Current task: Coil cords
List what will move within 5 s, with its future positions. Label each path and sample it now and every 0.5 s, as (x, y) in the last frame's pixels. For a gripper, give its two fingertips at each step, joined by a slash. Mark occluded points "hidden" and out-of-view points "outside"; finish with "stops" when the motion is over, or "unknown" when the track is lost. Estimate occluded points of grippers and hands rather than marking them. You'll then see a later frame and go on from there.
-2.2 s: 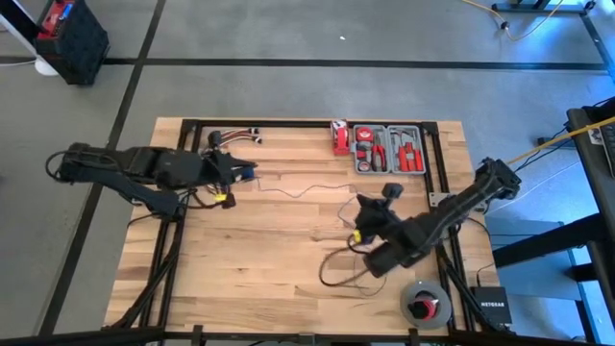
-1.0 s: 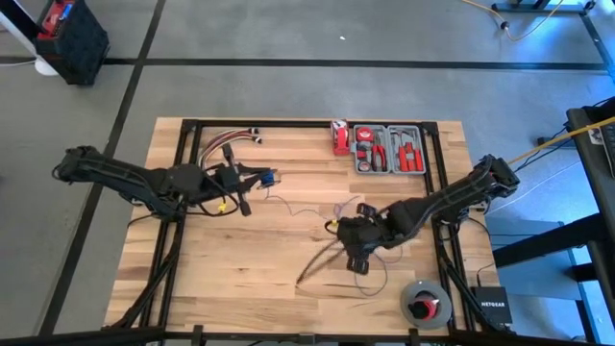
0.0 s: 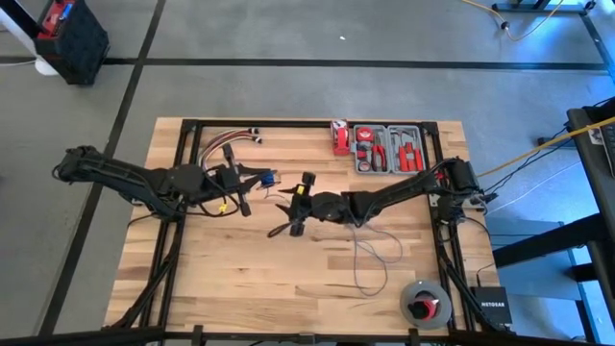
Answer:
thin purple cord: (352, 235) (352, 235) (350, 235) (346, 242) (348, 240) (348, 238) (341, 242) (339, 245) (342, 242) stops
robot's right gripper: (276, 203)/(279, 191) (279, 202)/(280, 195) (278, 207)/(278, 206) (272, 252)/(272, 252) (298, 222)/(299, 222) (328, 205)/(328, 205) (276, 256)/(276, 256) (274, 264)/(274, 263) (321, 215)/(321, 215) (340, 214)/(340, 214) (304, 230)/(304, 230)

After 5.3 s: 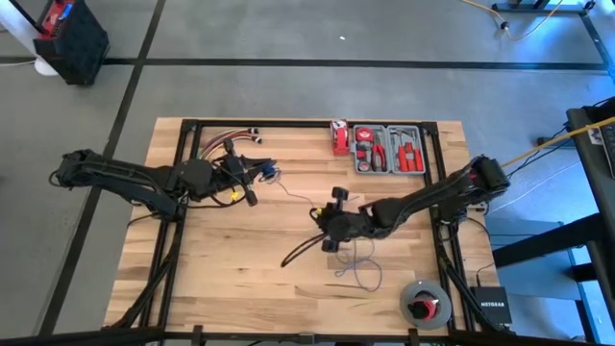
thin purple cord: (344, 236) (344, 236) (344, 236) (344, 236) (342, 237) (341, 237) (340, 237) (341, 237) (339, 237) (332, 242) (337, 237)
robot's right gripper: (314, 220)/(315, 214) (299, 206)/(301, 195) (276, 195)/(279, 184) (264, 199)/(267, 189) (264, 199)/(264, 198) (270, 223)/(270, 223) (269, 216)/(269, 216) (280, 187)/(280, 187) (311, 210)/(311, 210) (265, 245)/(265, 245) (297, 202)/(297, 202)

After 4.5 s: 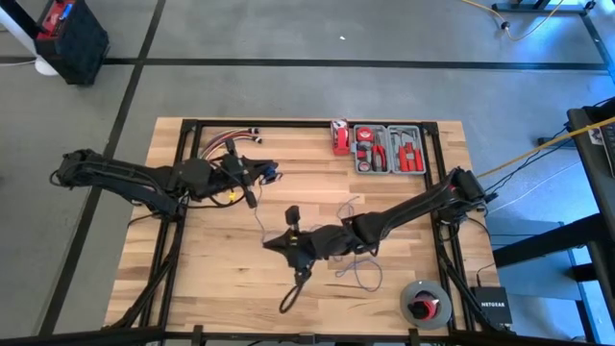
robot's right gripper: (265, 245)/(265, 245) (297, 202)/(297, 202) (342, 198)/(342, 198) (350, 199)/(350, 199) (285, 246)/(285, 246) (290, 239)/(290, 237) (313, 218)/(314, 209) (278, 200)/(280, 191) (277, 200)/(278, 198) (261, 230)/(261, 230) (292, 211)/(292, 211)

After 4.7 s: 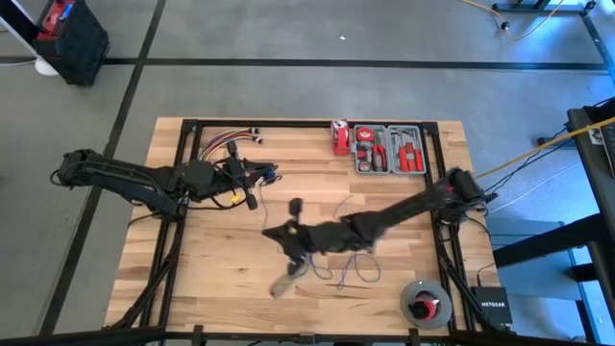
thin purple cord: (322, 247) (323, 247) (324, 247) (321, 248) (323, 247) (331, 243) stops
blue cord holder: (269, 175) (269, 175) (269, 174) (269, 173) (270, 172) (270, 173) (270, 173) (270, 177) (270, 183) (270, 188) (270, 191)
robot's left gripper: (273, 164)/(273, 164) (273, 164)/(273, 164) (272, 163)/(272, 164) (272, 162)/(272, 163) (274, 160)/(275, 160) (274, 161)/(274, 161) (273, 161)/(273, 161) (273, 160)/(273, 161) (276, 169)/(276, 169) (277, 178)/(277, 179) (277, 180)/(277, 181)
robot's right gripper: (262, 232)/(262, 231) (313, 206)/(313, 205) (314, 220)/(314, 219) (277, 254)/(277, 253) (270, 253)/(270, 253) (335, 196)/(335, 196) (353, 191)/(354, 190) (330, 235)/(331, 223) (298, 206)/(300, 192) (281, 198)/(282, 185) (278, 191)/(278, 190)

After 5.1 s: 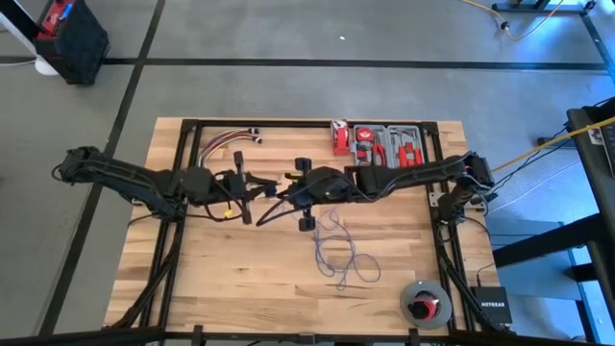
blue cord holder: (270, 191) (294, 206) (307, 255) (290, 209) (288, 204) (287, 201) (286, 189) (284, 178) (293, 180) stops
robot's left gripper: (277, 181)/(277, 182) (273, 192)/(273, 193) (273, 189)/(274, 198) (275, 188)/(276, 199) (282, 188)/(283, 199) (283, 188)/(284, 198) (284, 195)/(284, 195) (278, 175)/(278, 175) (286, 174)/(286, 175) stops
robot's right gripper: (279, 195)/(279, 194) (304, 203)/(304, 203) (320, 259)/(320, 259) (302, 216)/(302, 215) (299, 208)/(298, 208) (297, 209)/(297, 208) (296, 210)/(296, 210) (337, 206)/(339, 197) (300, 209)/(304, 201) (285, 201)/(288, 193) (285, 203)/(285, 202)

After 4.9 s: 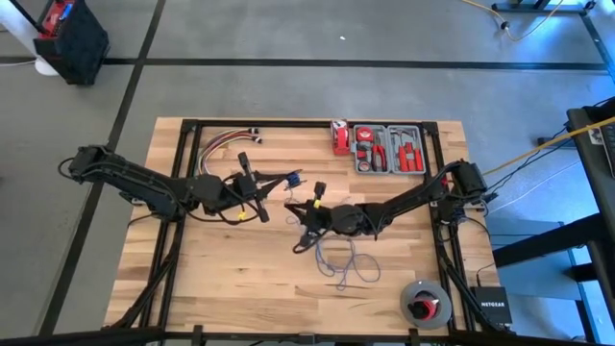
robot's right gripper: (285, 203)/(285, 203) (285, 206)/(286, 201) (283, 210)/(286, 199) (284, 204)/(287, 194) (283, 211)/(285, 201) (286, 202)/(289, 193) (283, 202)/(283, 201) (284, 217)/(284, 217) (323, 182)/(323, 182) (285, 228)/(285, 228) (301, 210)/(301, 210)

